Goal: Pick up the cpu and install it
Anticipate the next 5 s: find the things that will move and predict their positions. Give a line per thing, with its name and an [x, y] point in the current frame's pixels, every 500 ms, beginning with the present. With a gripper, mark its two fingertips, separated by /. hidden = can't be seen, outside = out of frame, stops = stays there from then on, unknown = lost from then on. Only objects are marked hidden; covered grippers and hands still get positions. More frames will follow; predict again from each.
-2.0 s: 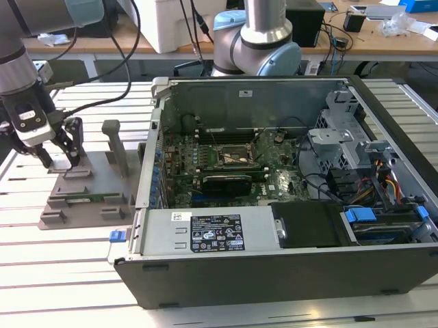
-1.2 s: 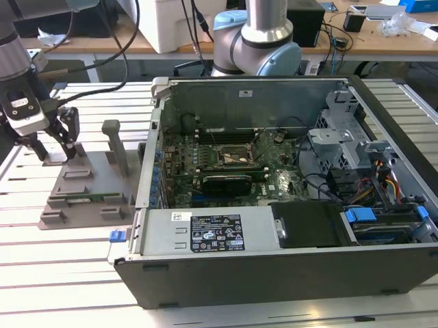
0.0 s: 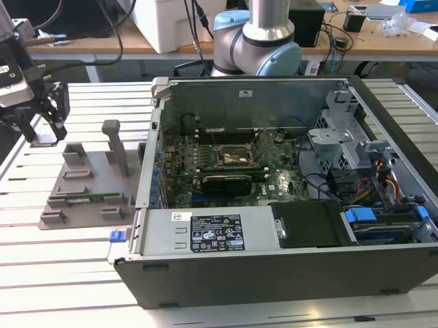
silver square CPU: [45, 140] [35, 119] [34, 106] [47, 106] [61, 105] [77, 105] [95, 104] [113, 104] [132, 103] [147, 103] [163, 103]
gripper: [59, 135]/[33, 137] [46, 106]/[17, 108] [51, 106]/[23, 108] [67, 106]/[39, 108] [83, 106]/[55, 107] [100, 105]/[72, 107] [117, 105]/[90, 106] [131, 105]/[103, 106] [149, 104]/[122, 106] [164, 104]/[137, 105] [179, 104]/[152, 105]

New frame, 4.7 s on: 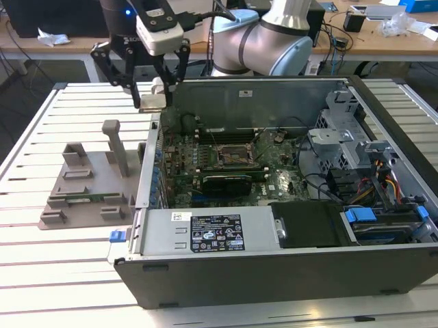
silver square CPU: [153, 103] [170, 102] [186, 102] [203, 102] [212, 101] [223, 101] [232, 102] [235, 105] [238, 107] [240, 109] [243, 112]
gripper: [169, 104]/[143, 105] [184, 103]/[158, 105] [198, 103]/[172, 105] [215, 103]/[189, 104] [226, 102]/[201, 104] [236, 102]/[211, 104] [246, 102]/[220, 104] [248, 106]/[223, 107] [249, 108]/[225, 110] [252, 111]/[229, 112] [254, 113]/[230, 114]

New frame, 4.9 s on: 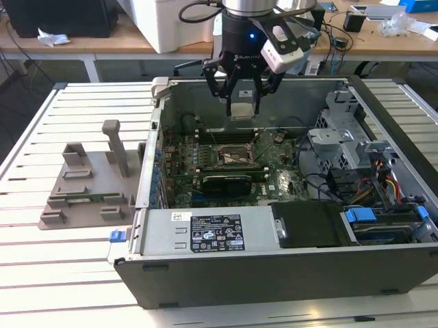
gripper: [253, 112]/[230, 114] [255, 115]/[232, 116] [255, 117]/[232, 118] [255, 119]/[232, 120] stops

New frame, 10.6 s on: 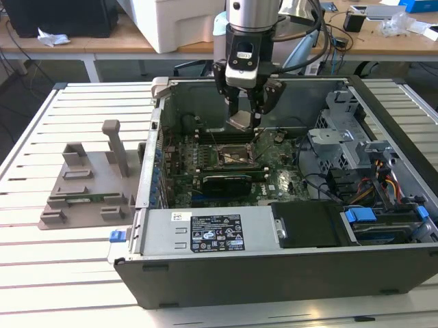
gripper: [252, 126]/[234, 117] [252, 126]/[235, 116] [251, 127]/[235, 116] [251, 127]/[235, 116] [250, 128]/[236, 116] [249, 128]/[237, 116] [247, 129]/[237, 116] [245, 130]/[239, 117] [243, 131]/[239, 117] [243, 132]/[239, 119] [243, 136]/[239, 123]

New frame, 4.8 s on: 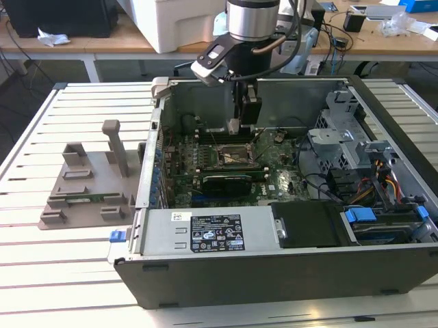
silver square CPU: [240, 126] [239, 129] [239, 132] [238, 135] [238, 136] [237, 138] [237, 140] [237, 143] [237, 145] [236, 147] [236, 149]
gripper: [243, 134]/[239, 121] [242, 138]/[239, 125] [242, 142]/[238, 128] [241, 143]/[238, 130] [241, 142]/[237, 129] [240, 146]/[237, 133] [240, 149]/[236, 136] [239, 151]/[236, 138] [239, 153]/[236, 140] [239, 155]/[236, 142] [238, 158]/[235, 145]

